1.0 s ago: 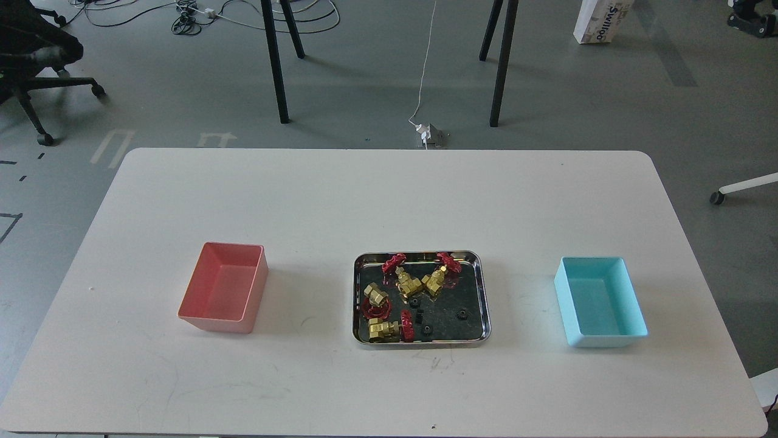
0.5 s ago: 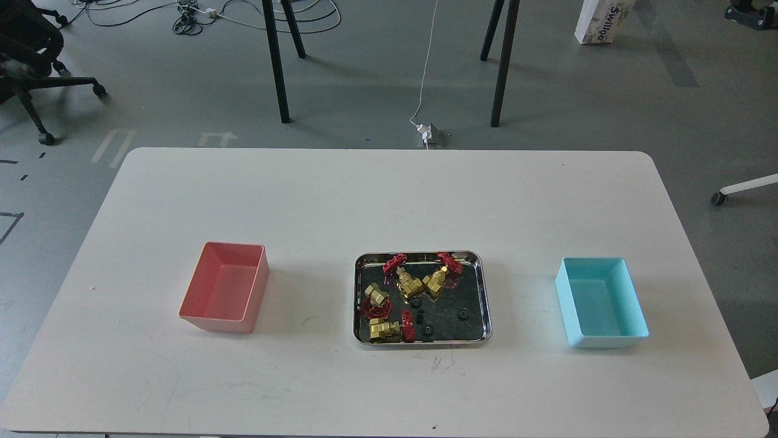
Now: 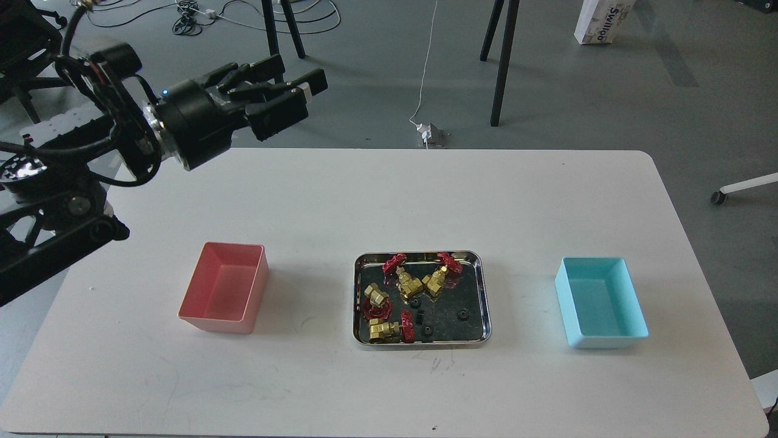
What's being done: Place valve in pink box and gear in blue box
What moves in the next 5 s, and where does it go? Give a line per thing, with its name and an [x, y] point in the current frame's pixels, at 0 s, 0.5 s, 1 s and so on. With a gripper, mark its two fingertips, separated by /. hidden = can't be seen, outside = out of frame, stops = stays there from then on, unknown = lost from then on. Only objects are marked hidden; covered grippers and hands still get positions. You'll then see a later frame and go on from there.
brass valve with red handwheel: [376, 301] [376, 301] [376, 301] [376, 301] [376, 301] [378, 261] [236, 239] [229, 260] [232, 283] [236, 287] [237, 290]
robot's left gripper: [320, 107]/[279, 87] [376, 268]/[340, 239] [400, 291]/[364, 267] [399, 295]/[368, 275] [389, 296]/[379, 289] [390, 252]/[382, 248] [242, 227]/[232, 222] [225, 247]/[214, 243] [241, 271]/[205, 257] [197, 94]/[167, 118] outside
robot's right gripper: outside outside outside outside outside outside outside outside outside outside [494, 262]/[535, 242]

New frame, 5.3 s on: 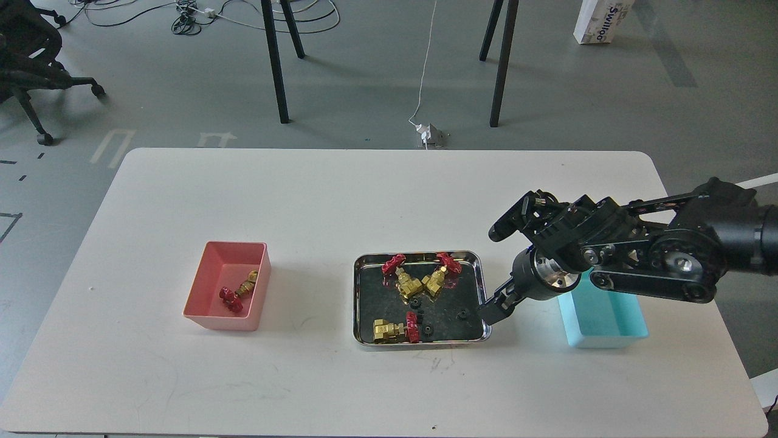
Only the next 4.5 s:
small black gear: [462, 314] hidden hidden hidden hidden [451, 333] [510, 283] [575, 275] [584, 294] [571, 293]
robot's right gripper: [482, 305]/[513, 274] [441, 321]/[464, 287] [440, 322]/[460, 293] [439, 325]/[453, 304] [447, 318]/[462, 298] [453, 314]/[457, 309] [462, 252]/[463, 251] [604, 280]/[617, 275] [574, 267]/[611, 254] outside

